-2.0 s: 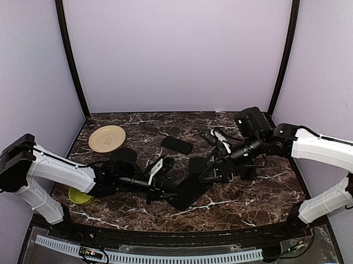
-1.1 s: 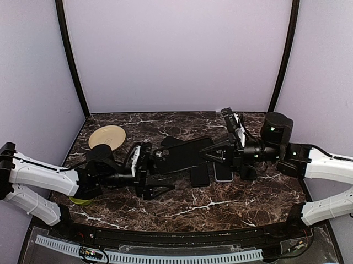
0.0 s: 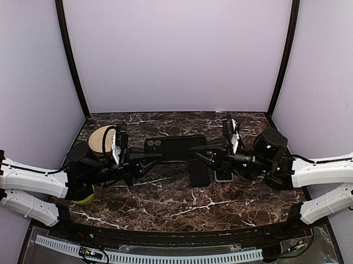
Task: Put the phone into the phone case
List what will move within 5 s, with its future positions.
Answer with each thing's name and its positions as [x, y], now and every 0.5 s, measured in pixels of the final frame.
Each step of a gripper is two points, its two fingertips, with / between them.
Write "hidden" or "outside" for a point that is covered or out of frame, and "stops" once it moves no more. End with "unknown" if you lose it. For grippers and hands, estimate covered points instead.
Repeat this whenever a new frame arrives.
black phone case: [175, 149] [187, 164] [193, 175] [189, 170] [172, 152] [166, 150] [158, 145] [151, 140] [145, 136] stops
black phone: hidden hidden [177, 145] [177, 145] hidden hidden hidden hidden [177, 145] [176, 146] [173, 154]
robot's left gripper: [161, 155]/[161, 157] [178, 155]/[178, 158] [178, 173]/[178, 175] [174, 163]/[176, 178] [162, 152]/[165, 168] [161, 153]/[162, 155] [146, 138]/[148, 139] [139, 136]/[141, 137] stops
robot's right gripper: [190, 152]/[190, 149] [196, 161]/[202, 140] [192, 173]/[193, 160] [190, 162]/[191, 161] [178, 147]/[178, 145] [172, 148]/[172, 146] [176, 126]/[190, 116] [177, 140]/[192, 133] [175, 145]/[188, 138] [171, 151]/[182, 142] [172, 158]/[180, 149]

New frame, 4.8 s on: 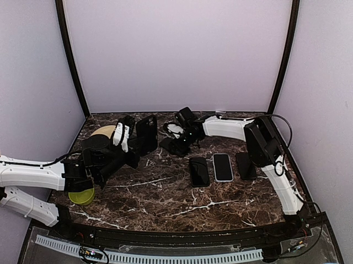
black phone case: [147, 135] [142, 131] [133, 123] [134, 124] [134, 124] stops
black phone: [175, 147] [173, 171] [174, 201] [178, 211] [178, 213] [180, 213] [186, 214] [190, 215] [188, 212] [185, 205] [179, 200]
robot's left gripper: [141, 138]/[143, 138] [136, 134]/[138, 135] [128, 126]/[130, 127] [128, 127]/[130, 127] [129, 127]/[132, 128] stops
robot's right gripper: [172, 153]/[181, 145] [170, 181]/[175, 169] [175, 212]/[176, 197] [181, 222]/[180, 206] [161, 213]/[164, 196] [154, 201]/[154, 201] [156, 211]/[157, 211] [176, 228]/[176, 228] [195, 226]/[195, 226] [202, 205]/[202, 204] [190, 188]/[190, 188]

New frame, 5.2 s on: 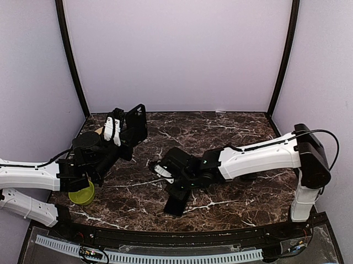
black phone case: [136, 125] [136, 125] [137, 126] [148, 133] [162, 143] [166, 148] [167, 154] [166, 184] [166, 203] [169, 209] [170, 211]
black phone: [178, 200] [178, 200] [186, 204] [191, 204] [195, 202] stops
robot's left gripper: [131, 128]/[133, 129] [131, 128]/[133, 129] [131, 129]/[134, 129] [136, 132]/[138, 133] [157, 145]/[158, 146] [162, 150]/[163, 152] [149, 138]/[161, 149] [122, 127]/[145, 135] [122, 128]/[146, 136] stops
robot's right gripper: [169, 186]/[170, 186] [161, 200]/[161, 199] [177, 210]/[177, 209] [183, 201]/[187, 194] [176, 151]/[187, 139] [174, 150]/[174, 149] [173, 156]/[174, 155] [169, 186]/[170, 186] [170, 204]/[171, 203] [172, 209]/[174, 208] [176, 207]/[182, 205]

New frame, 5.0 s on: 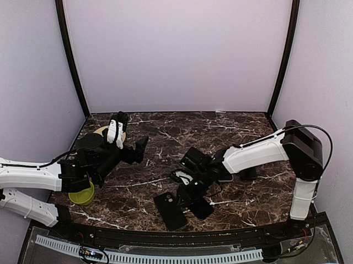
black phone: [195, 202] [197, 202] [197, 202] [197, 202] [197, 202] [192, 193] [177, 204] [171, 210] stops
robot's right gripper: [176, 207]/[182, 205] [177, 199]/[197, 186] [182, 205]/[201, 192] [186, 205]/[202, 193] [187, 203]/[200, 194] [181, 190]/[197, 183] [159, 200]/[176, 193] [159, 205]/[176, 198] [159, 207]/[175, 200] [159, 209]/[176, 202] [162, 213]/[183, 202]

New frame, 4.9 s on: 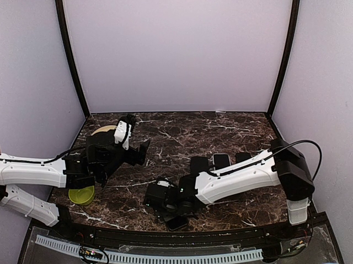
black phone case: [170, 211] [170, 211] [170, 211] [170, 211] [170, 211] [170, 211] [173, 202] [167, 168] [161, 147] [161, 149] [164, 159]
black phone: [172, 211] [172, 211] [172, 211] [172, 211] [172, 211] [172, 211] [173, 202] [167, 168] [161, 147] [161, 149] [164, 159]
robot's left gripper: [126, 131]/[149, 141] [127, 132]/[150, 142] [128, 132]/[151, 143] [129, 132]/[151, 143] [129, 132]/[152, 143] [129, 132]/[152, 143] [133, 131]/[155, 143] [141, 129]/[155, 142] [148, 135]/[153, 141] [151, 138]/[152, 140] [157, 152]/[158, 156]
robot's right gripper: [160, 211]/[181, 202] [170, 209]/[176, 205] [175, 215]/[179, 213] [166, 220]/[188, 207] [165, 222]/[185, 210] [165, 220]/[182, 210] [169, 210]/[186, 199] [161, 164]/[182, 154] [153, 161]/[175, 148] [152, 161]/[175, 148] [167, 173]/[188, 147]

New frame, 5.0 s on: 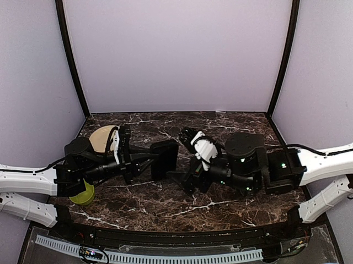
black phone case: [164, 160] [168, 177] [170, 183] [171, 183] [172, 181] [170, 179] [166, 175] [165, 180] [166, 182] [172, 171] [170, 167]
black phone: [164, 160] [168, 177] [170, 183] [171, 183] [172, 181] [170, 179] [166, 175] [165, 180] [166, 182] [172, 171] [170, 167]
robot's left gripper: [157, 152]/[158, 156] [165, 173]/[165, 177] [165, 177]/[165, 181] [165, 176]/[165, 180] [169, 170]/[169, 181] [170, 175]/[170, 178] [163, 170]/[163, 173] [161, 163]/[160, 174] [159, 163]/[159, 166] [149, 135]/[163, 153] [140, 134]/[160, 147]
robot's right gripper: [167, 173]/[188, 147] [173, 186]/[178, 156] [171, 178]/[173, 162] [170, 177]/[170, 174] [172, 173]/[172, 170] [173, 175]/[174, 163] [174, 174]/[174, 166] [171, 174]/[171, 171] [172, 178]/[172, 175] [178, 159]/[179, 158] [172, 158]/[173, 158]

